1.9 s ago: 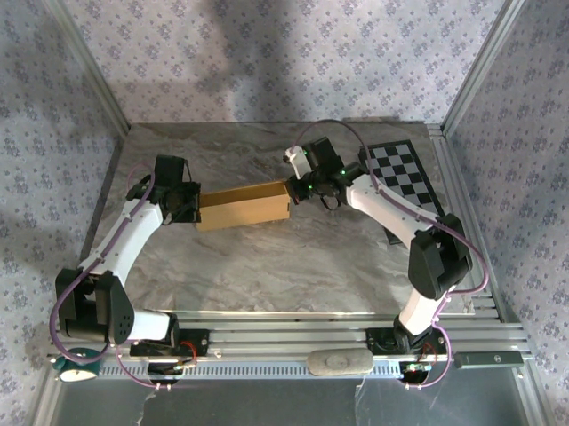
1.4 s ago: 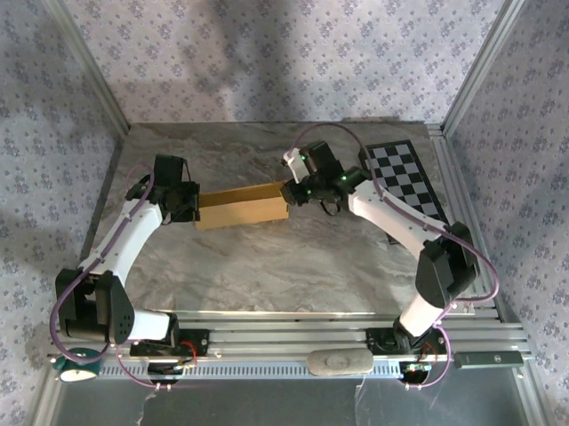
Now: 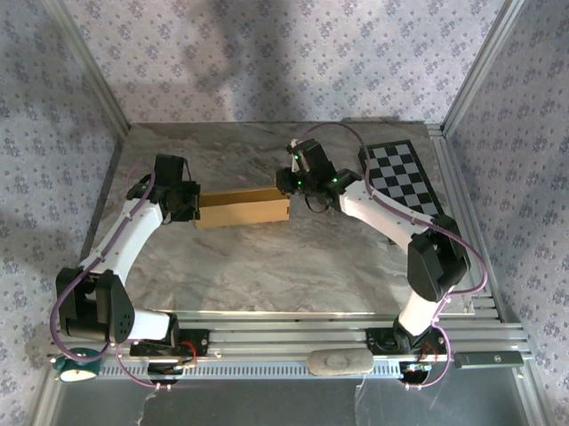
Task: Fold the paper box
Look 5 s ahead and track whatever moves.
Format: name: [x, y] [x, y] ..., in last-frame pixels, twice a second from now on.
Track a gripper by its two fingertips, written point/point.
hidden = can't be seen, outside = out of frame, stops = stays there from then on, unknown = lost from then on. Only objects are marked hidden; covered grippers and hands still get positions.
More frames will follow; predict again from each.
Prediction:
robot's right gripper: [279, 179]/[283, 179] [280, 179]/[284, 179] [281, 177]/[290, 177] [288, 172]/[294, 172] [285, 179]/[289, 178] [284, 180]/[285, 180] [285, 182]/[285, 182] [285, 182]/[285, 182] [285, 180]/[285, 180] [285, 180]/[285, 180] [284, 183]/[291, 182]

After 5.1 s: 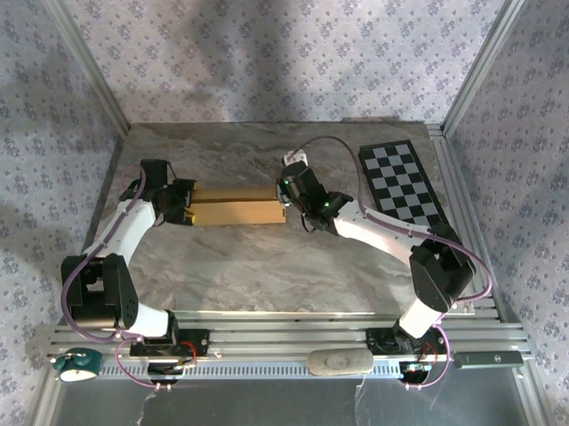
brown cardboard box: [238, 206] [238, 206] [238, 204] [237, 202] [237, 201] [237, 201] [237, 200] [237, 200] [237, 200] [249, 209] [250, 210]
robot's left gripper: [193, 216]/[195, 192] [193, 215]/[194, 192] [188, 220]/[191, 192] [163, 210]/[167, 191] [177, 209]/[182, 197] [175, 212]/[181, 198] [179, 206]/[185, 191] [182, 207]/[185, 198] [184, 199]/[184, 199] [196, 228]/[196, 228] [188, 243]/[196, 230]
robot's right gripper: [282, 181]/[289, 180] [246, 189]/[250, 187] [247, 188]/[249, 187] [250, 185]/[252, 184] [251, 183]/[253, 182] [251, 183]/[253, 182] [252, 182]/[254, 181] [252, 182]/[253, 181] [252, 181]/[253, 180] [276, 198]/[281, 196] [303, 206]/[322, 204]

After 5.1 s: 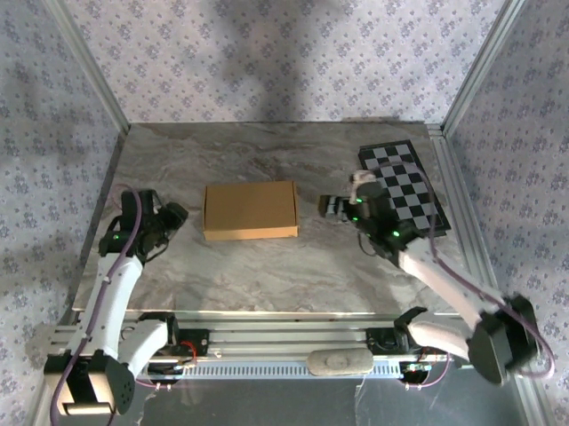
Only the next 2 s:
robot's left gripper: [174, 226]/[183, 214] [141, 240]/[168, 222] [142, 227]/[171, 215] [149, 213]/[178, 205] [155, 204]/[185, 198]
robot's right gripper: [322, 199]/[352, 199] [389, 222]/[423, 228] [385, 212]/[416, 215] [377, 205]/[407, 205] [380, 201]/[411, 202]

